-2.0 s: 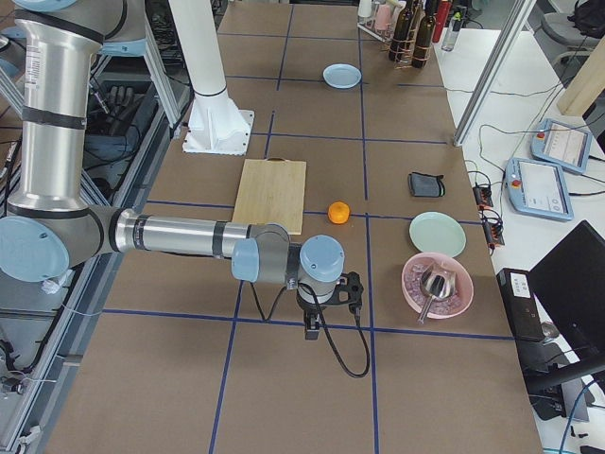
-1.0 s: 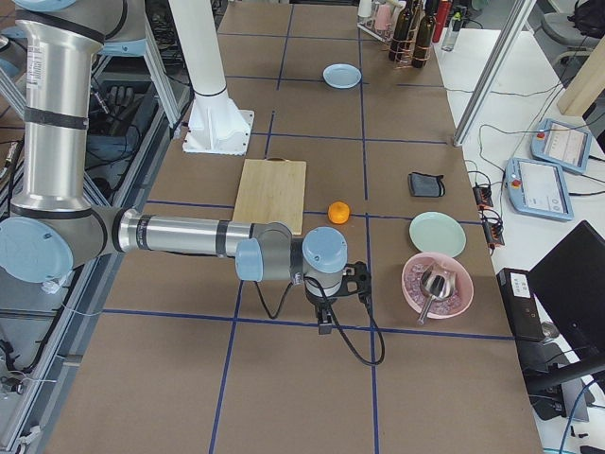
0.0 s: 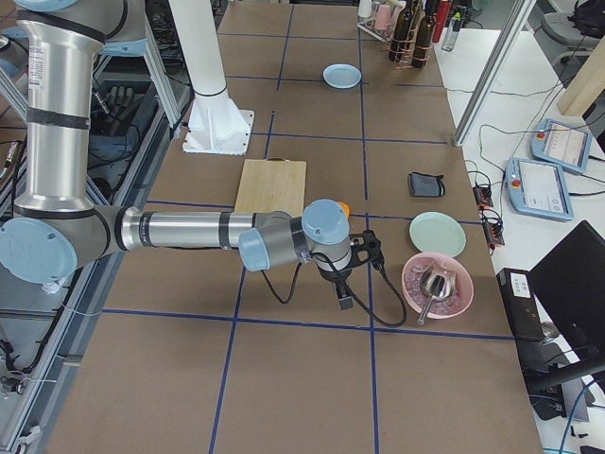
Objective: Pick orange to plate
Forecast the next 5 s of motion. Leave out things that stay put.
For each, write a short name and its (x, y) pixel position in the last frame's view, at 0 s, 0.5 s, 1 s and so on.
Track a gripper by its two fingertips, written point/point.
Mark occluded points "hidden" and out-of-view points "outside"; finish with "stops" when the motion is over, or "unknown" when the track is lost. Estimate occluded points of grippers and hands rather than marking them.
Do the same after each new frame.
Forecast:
light blue plate: (342, 76) (342, 76) (342, 76) (342, 76) (342, 77) (341, 81) (336, 101) (332, 121) (330, 135) (336, 134) (337, 134)
right gripper: outside (349, 37)/(354, 29) (344, 54)/(348, 49) (341, 65)/(343, 63) (341, 66)/(344, 64) (341, 69)/(343, 67) (337, 88)/(338, 86) (332, 107)/(333, 105) (330, 120)/(332, 118) (335, 117)/(338, 115) (344, 89)/(347, 86)

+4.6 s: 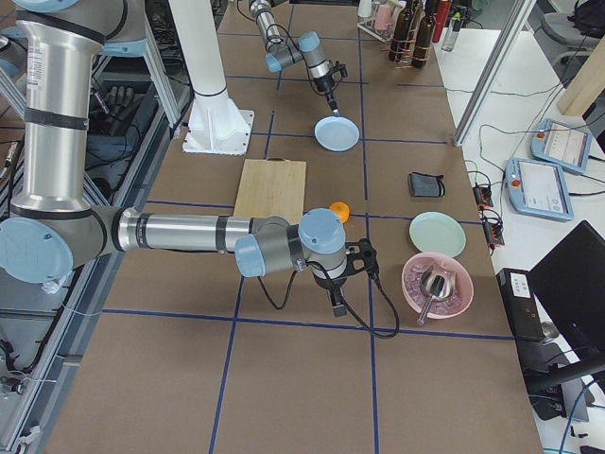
orange: (338, 213) hidden hidden hidden hidden (338, 213) (338, 213) (338, 213) (338, 213) (339, 210) (342, 174)
left gripper: (340, 316)/(339, 310) (346, 304)/(345, 299) (351, 293)/(350, 287) (353, 281)/(352, 275) (356, 259)/(354, 253) (359, 230)/(358, 223) (358, 218)/(356, 210) (353, 219)/(350, 209) (348, 221)/(345, 209) (345, 219)/(343, 205) (347, 184)/(346, 171)
right gripper: (336, 116)/(338, 114) (346, 84)/(349, 82) (356, 53)/(359, 49) outside outside outside outside outside outside outside outside

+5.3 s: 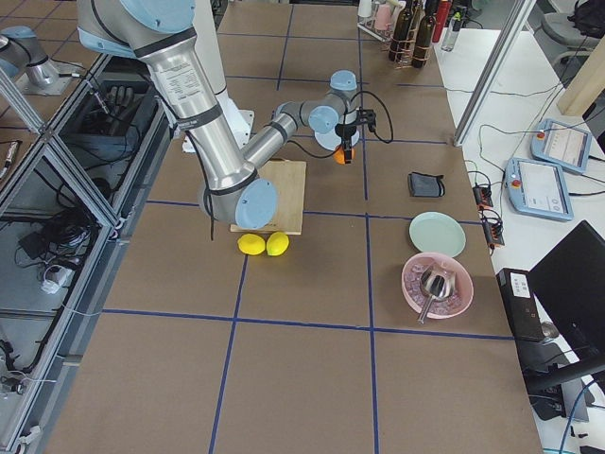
orange: (343, 154) (342, 144) (341, 133) stops
left gripper: (348, 164)/(347, 151) (345, 152)/(344, 141) (342, 140)/(341, 130) (352, 137)/(351, 128) (366, 136)/(366, 130) (374, 192)/(373, 185) (382, 247)/(380, 241) (385, 298)/(382, 291) (358, 316)/(356, 310) (330, 335)/(330, 328) (311, 348)/(311, 341)

